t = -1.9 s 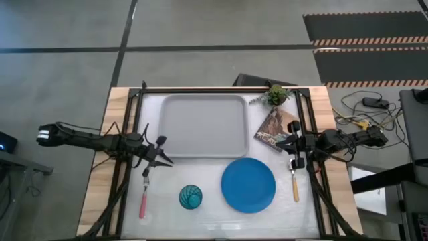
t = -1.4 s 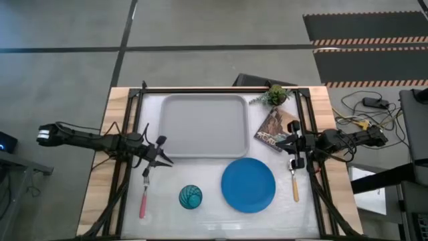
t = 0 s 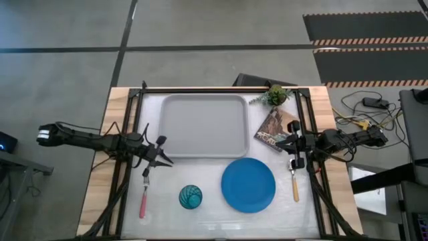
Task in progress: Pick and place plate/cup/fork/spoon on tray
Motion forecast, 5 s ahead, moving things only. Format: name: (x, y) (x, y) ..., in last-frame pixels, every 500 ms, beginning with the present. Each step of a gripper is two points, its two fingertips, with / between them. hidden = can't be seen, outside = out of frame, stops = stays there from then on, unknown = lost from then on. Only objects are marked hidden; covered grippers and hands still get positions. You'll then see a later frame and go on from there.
robot's left gripper: (173, 165)/(172, 166) (173, 165)/(172, 166) (173, 165)/(172, 166) (174, 163)/(173, 165) (171, 151)/(170, 153) (150, 139)/(148, 140) (163, 136)/(161, 137) (191, 148)/(190, 149) (200, 171)/(200, 171) (185, 200)/(185, 200) (194, 206)/(194, 206)
robot's right gripper: (273, 146)/(273, 146) (273, 146)/(273, 146) (273, 146)/(273, 146) (273, 146)/(273, 146) (273, 146)/(273, 146) (273, 142)/(273, 142) (289, 125)/(289, 125) (297, 118)/(297, 117) stops

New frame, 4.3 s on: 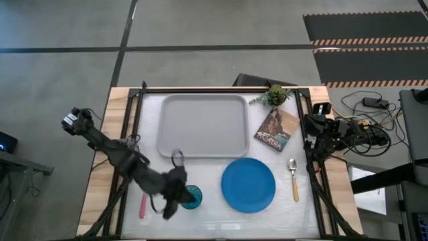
teal translucent cup: (191, 197) (191, 197) (191, 197) (191, 197) (191, 197) (191, 197) (191, 197) (191, 197) (193, 205) hidden hidden
robot's left gripper: (196, 200)/(196, 200) (191, 205)/(191, 205) (199, 207)/(199, 207) (198, 206)/(198, 206) (193, 204)/(195, 213) (192, 202)/(193, 213) (190, 202)/(192, 213) (190, 203)/(191, 211) (189, 209)/(189, 209) (199, 176)/(199, 176) (196, 126)/(196, 126)

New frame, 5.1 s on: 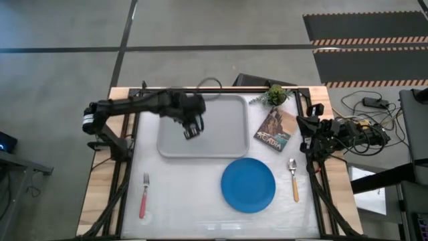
robot's left gripper: (192, 119)/(192, 119) (182, 108)/(182, 108) (179, 102)/(179, 102) (181, 103)/(181, 103) (179, 103)/(181, 105) (177, 97)/(181, 101) (174, 91)/(178, 95) (175, 92)/(178, 95) (175, 94)/(178, 98) (175, 94)/(178, 98) (176, 89)/(180, 92)

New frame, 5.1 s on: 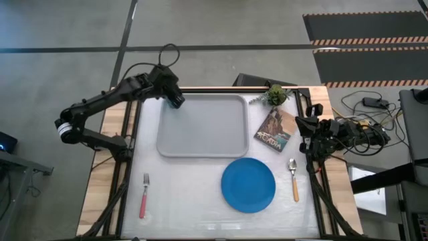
robot's left gripper: (175, 88)/(178, 91) (171, 88)/(177, 93) (170, 90)/(176, 95) (171, 94)/(177, 99) (174, 97)/(175, 98) (179, 101)/(180, 101) (178, 102)/(179, 102) (176, 99)/(179, 102) (189, 103)/(192, 107) (189, 121)/(190, 126) (187, 121)/(188, 126)
robot's right gripper: (288, 120)/(288, 120) (288, 120)/(288, 120) (287, 121)/(287, 121) (287, 121)/(287, 121) (287, 121)/(287, 121) (287, 121)/(287, 121) (287, 121)/(287, 120) (288, 120)/(288, 120) (272, 139)/(272, 139) (255, 166)/(255, 166) (260, 178)/(260, 178)

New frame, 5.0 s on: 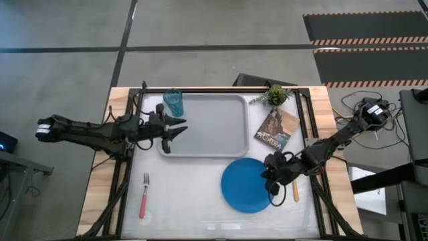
blue plate: (248, 185) (248, 185) (248, 185) (248, 185) (249, 185) (248, 189) (244, 182) (233, 156) (223, 130) (214, 127) (210, 127)
robot's right gripper: (260, 178)/(260, 178) (261, 173)/(263, 169) (257, 167)/(260, 159) (257, 168)/(259, 161) (256, 167)/(257, 164) (255, 167)/(255, 167) (253, 160)/(253, 160) (249, 137)/(249, 137) (237, 112)/(237, 112) (223, 105)/(223, 105) (224, 106)/(224, 106)

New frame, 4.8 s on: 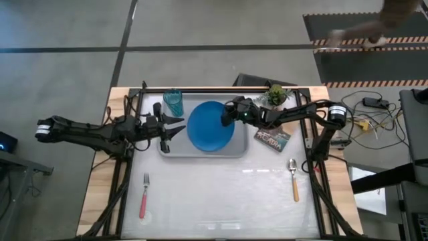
spoon with yellow handle: (294, 180) (294, 180) (294, 180) (294, 180) (294, 180) (294, 180) (294, 180) (294, 181) (289, 183) (269, 171) (244, 155)
robot's right gripper: (224, 106)/(224, 106) (223, 106)/(226, 104) (225, 119)/(227, 117) (243, 164)/(244, 163) (277, 186)/(278, 186) (291, 185)/(291, 184) (292, 182)/(297, 180) (289, 182)/(294, 180) (287, 183)/(288, 183) (269, 179)/(270, 179) (242, 152)/(243, 152)

